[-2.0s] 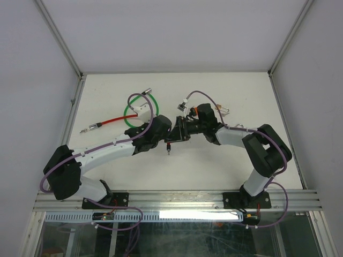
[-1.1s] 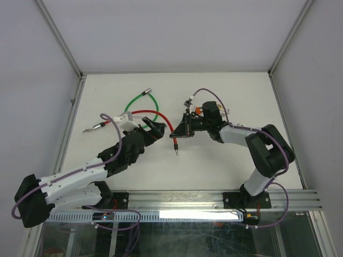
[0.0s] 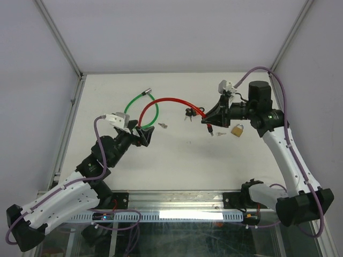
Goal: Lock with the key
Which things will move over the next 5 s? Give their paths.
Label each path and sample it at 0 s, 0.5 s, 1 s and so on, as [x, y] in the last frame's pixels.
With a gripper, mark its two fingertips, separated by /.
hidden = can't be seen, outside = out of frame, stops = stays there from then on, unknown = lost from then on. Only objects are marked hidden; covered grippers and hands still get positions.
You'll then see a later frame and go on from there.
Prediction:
red cable lock: [171, 110] [183, 110] [185, 111] [187, 111] [186, 110] [185, 109] [184, 110] [179, 109] [176, 108] [177, 99] [178, 96]
robot's left gripper: [137, 120]/[153, 126] [142, 122]/[159, 129] [148, 123]/[157, 126] [157, 125]/[164, 128] [166, 128]/[167, 128] [175, 127]/[176, 127] [176, 128]/[176, 128] [145, 116]/[146, 117] [148, 131]/[153, 130] [143, 128]/[149, 126] [151, 127]/[147, 119]
robot's right gripper: [202, 120]/[202, 119] [210, 119]/[210, 118] [212, 118]/[212, 117] [213, 117]/[213, 116] [213, 115]/[214, 115] [205, 122]/[205, 121] [201, 123]/[201, 123] [209, 118]/[209, 117] [206, 102]/[206, 101] [201, 88]/[201, 87] [200, 93]/[200, 92]

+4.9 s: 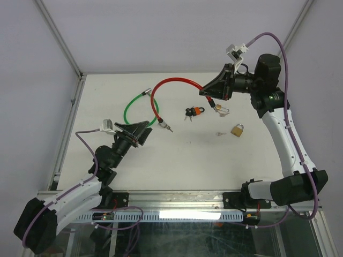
robot's left gripper: [150, 127]/[147, 121] [155, 114]/[145, 101] [162, 119]/[155, 106] [159, 112]/[158, 110] [156, 102]/[156, 101] [142, 100]/[144, 101] [140, 93]/[143, 94] [140, 92]/[142, 93] [142, 77]/[144, 79] [158, 80]/[160, 83] [163, 78]/[164, 80]
robot's right gripper: [200, 91]/[200, 91] [203, 103]/[203, 102] [207, 113]/[207, 112] [214, 120]/[214, 118] [216, 130]/[217, 128] [207, 141]/[207, 140] [199, 148]/[199, 146] [199, 151]/[199, 144] [200, 142]/[197, 124] [196, 144]/[193, 126] [192, 135]/[191, 114]

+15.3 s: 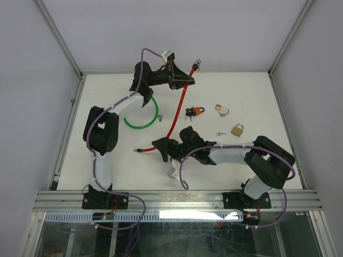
red cable lock: [175, 115] [176, 115] [176, 114] [177, 114] [178, 114] [179, 114] [180, 113] [181, 113] stops
robot's left gripper: [195, 81]/[194, 80] [194, 82]/[194, 81] [189, 81]/[189, 79] [186, 88]/[185, 87] [184, 81]/[184, 80] [178, 92]/[178, 92] [169, 91]/[170, 92] [170, 99]/[172, 100] [171, 102]/[172, 104] [171, 104]/[172, 106] [171, 105]/[172, 107]
robot's right gripper: [160, 148]/[152, 144] [153, 144]/[152, 144] [161, 148]/[160, 148] [172, 155]/[171, 154] [178, 142]/[178, 141] [200, 109]/[201, 107] [200, 109]/[202, 107] [197, 115]/[199, 114] [197, 119]/[198, 117] [198, 121]/[199, 119] [195, 122]/[196, 120]

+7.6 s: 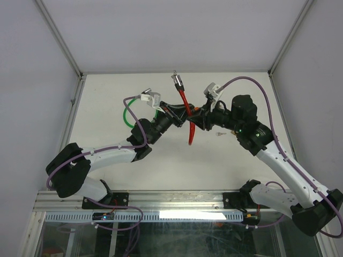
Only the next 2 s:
robot's left gripper: [192, 105]/[193, 105] [192, 105]/[194, 105] [196, 103]/[197, 104] [194, 100]/[195, 101] [182, 105]/[183, 106]
robot's right gripper: [188, 116]/[191, 113] [188, 118]/[191, 114] [186, 121]/[190, 117] [188, 120]/[189, 119] [208, 131]/[208, 129]

